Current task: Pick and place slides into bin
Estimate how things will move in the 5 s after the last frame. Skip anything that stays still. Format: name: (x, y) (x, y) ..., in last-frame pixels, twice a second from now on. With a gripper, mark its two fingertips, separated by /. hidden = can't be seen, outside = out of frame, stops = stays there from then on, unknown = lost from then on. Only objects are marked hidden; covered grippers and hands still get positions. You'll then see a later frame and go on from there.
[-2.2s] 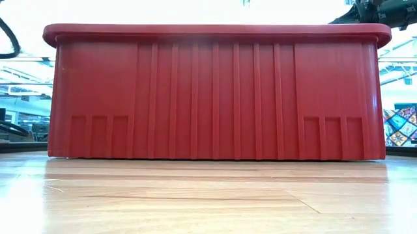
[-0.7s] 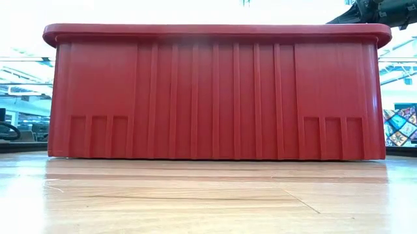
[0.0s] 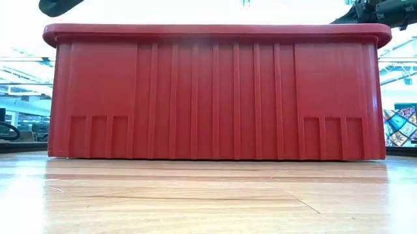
black slide sandal: (63, 2) hidden (169, 2) (180, 14) (176, 16) (172, 25) hidden hidden hidden hidden hidden
left gripper: outside outside outside (176, 11)/(169, 15) (165, 26)/(160, 28) (160, 44)/(155, 46) (160, 74)/(154, 75) (163, 89)/(152, 90) (166, 80)/(153, 81) (169, 67)/(155, 68) (170, 38)/(159, 38)
right gripper: (330, 23)/(328, 27) (329, 24)/(327, 27) (327, 24)/(326, 27) (324, 23)/(322, 27) (322, 23)/(321, 27) (322, 23)/(321, 27) (322, 23)/(321, 27) (322, 23)/(321, 27) (321, 23)/(320, 27) (320, 23)/(319, 27) (323, 8)/(322, 11)

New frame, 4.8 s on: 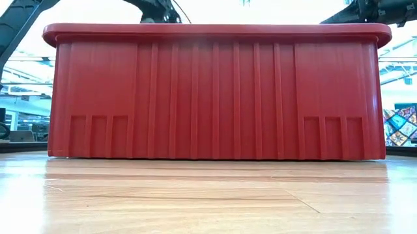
left gripper: (171, 58)/(156, 60) (169, 27)/(160, 27) outside (109, 7)/(105, 6) (80, 7)/(76, 7) (81, 8)/(78, 9) (101, 5)/(100, 8) (106, 7)/(105, 10) stops
right gripper: (320, 23)/(319, 27) (324, 0)/(324, 3) outside (327, 1)/(326, 5) (341, 9)/(340, 12) (344, 20)/(343, 23) (344, 19)/(343, 22) (346, 17)/(344, 20) stops

